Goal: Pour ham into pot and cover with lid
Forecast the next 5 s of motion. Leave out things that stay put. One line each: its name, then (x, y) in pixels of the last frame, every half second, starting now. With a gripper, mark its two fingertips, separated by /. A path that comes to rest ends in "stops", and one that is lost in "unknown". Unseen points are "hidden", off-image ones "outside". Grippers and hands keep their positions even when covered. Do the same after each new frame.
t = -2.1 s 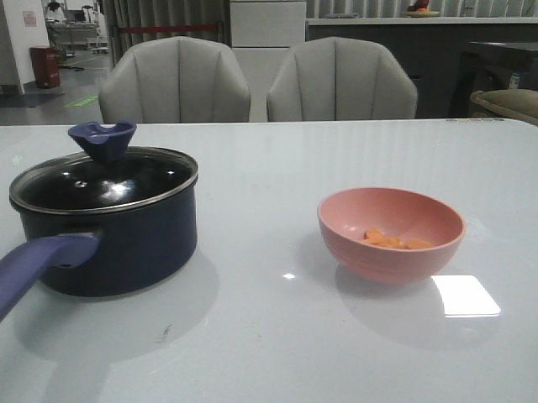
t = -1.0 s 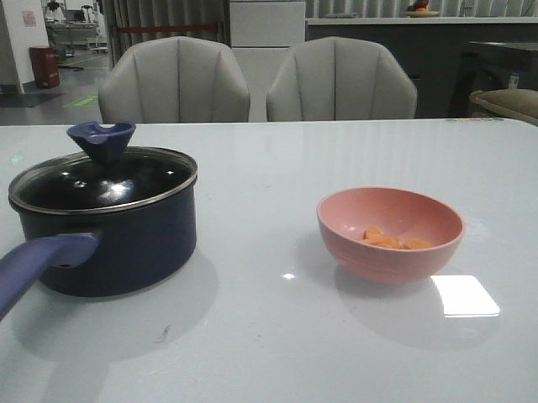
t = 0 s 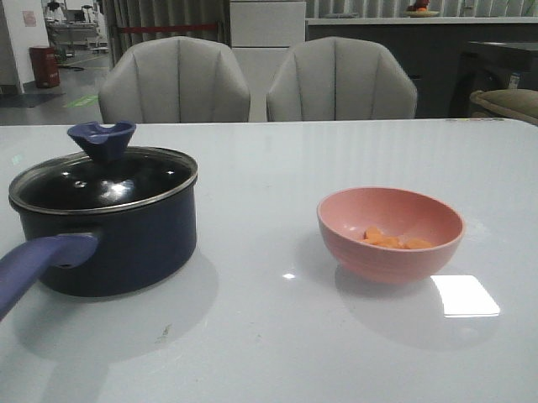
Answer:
glass lid with blue knob: (103, 174) (103, 174) (103, 174) (103, 174) (103, 174) (103, 174) (100, 168) (86, 143) (72, 120) hidden hidden
robot's left gripper: outside outside outside outside/(40, 102) (100, 134)/(160, 131) (131, 171)/(188, 169) (137, 202)/(193, 201) (143, 201)/(189, 200) (106, 140)/(154, 145) outside outside

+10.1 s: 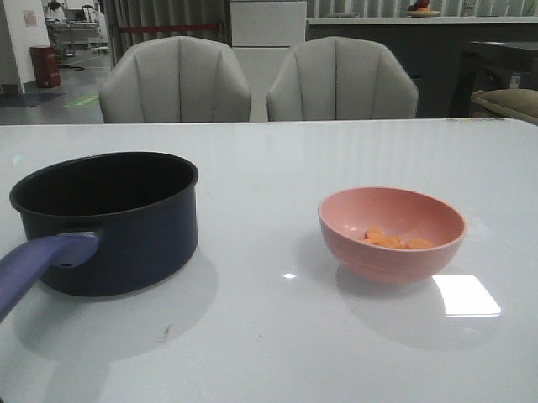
pink bowl: (392, 234) (392, 234) (392, 234) (392, 234) (391, 234) (376, 214) (233, 82) (126, 61) (109, 72) (109, 80) (120, 79)
orange ham slices: (395, 243) (395, 243) (395, 243) (395, 243) (395, 242) (375, 225) (235, 100) (131, 100) (126, 127) hidden hidden
robot's right gripper: outside outside outside (536, 96)/outside (429, 185)/(470, 192) (425, 186)/(442, 189) (286, 36)/(303, 38) outside outside (113, 27)/(122, 6) (152, 13)/(170, 5)

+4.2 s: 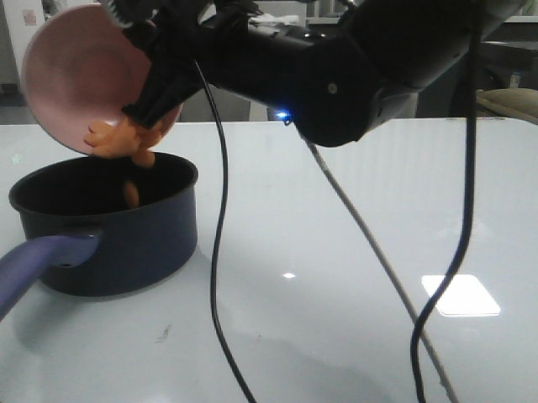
pink bowl: (103, 81) (113, 79) (123, 78) (153, 88) (280, 146) (388, 202) (388, 238) stops
robot's right gripper: outside (122, 36)/(132, 17) (150, 11)/(169, 8) (225, 7)/(243, 8) (430, 43)/(447, 44) (427, 159)/(444, 160) (418, 185)/(459, 184) (436, 20)/(487, 21) outside outside outside

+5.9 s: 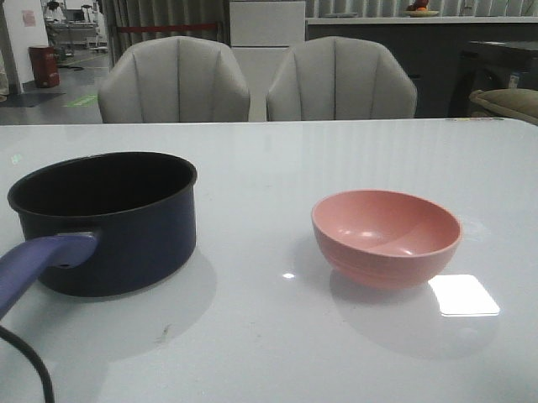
glass lid with blue knob: hidden hidden hidden hidden hidden hidden hidden (34, 107) (87, 141) (97, 169) (100, 174)
robot's left gripper: outside outside outside outside outside outside outside (40, 125)/(87, 118) (135, 172)/(178, 171) (140, 200)/(181, 200) (140, 204)/(190, 205)

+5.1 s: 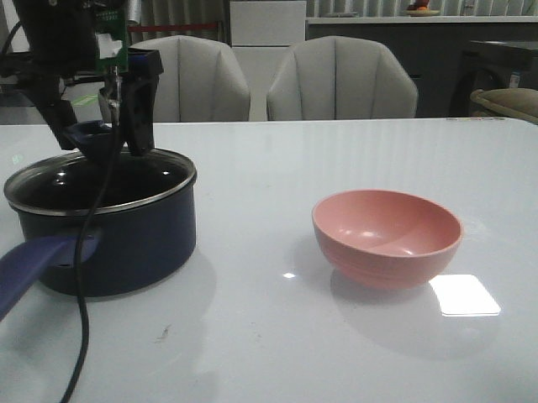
robot's left gripper: (140, 200)/(191, 201) (148, 136)/(198, 135) (91, 43)/(152, 35) outside/(6, 38) outside stops

